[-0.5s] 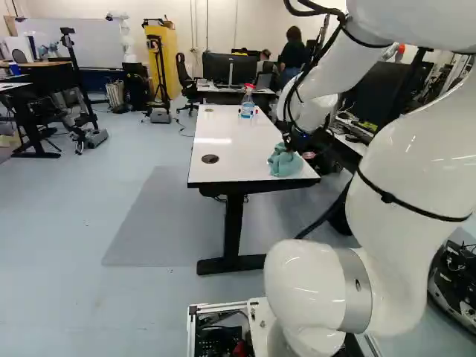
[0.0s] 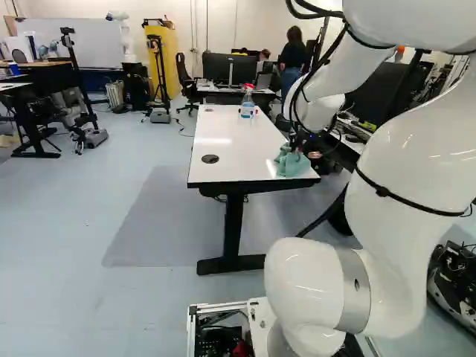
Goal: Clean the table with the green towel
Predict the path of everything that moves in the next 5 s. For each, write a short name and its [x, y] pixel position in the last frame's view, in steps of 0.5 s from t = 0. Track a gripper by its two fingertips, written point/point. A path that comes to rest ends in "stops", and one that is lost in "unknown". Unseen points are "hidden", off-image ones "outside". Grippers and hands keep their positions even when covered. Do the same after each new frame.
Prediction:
robot's right gripper: [294, 152]/[296, 152] [284, 150]/[307, 151] [276, 145]/[306, 146] [266, 144]/[296, 144] [255, 146]/[286, 145] [244, 147]/[275, 145] [243, 148]/[273, 145] [242, 149]/[273, 147] [241, 152]/[272, 150] [241, 156]/[272, 155] [242, 160]/[273, 159]

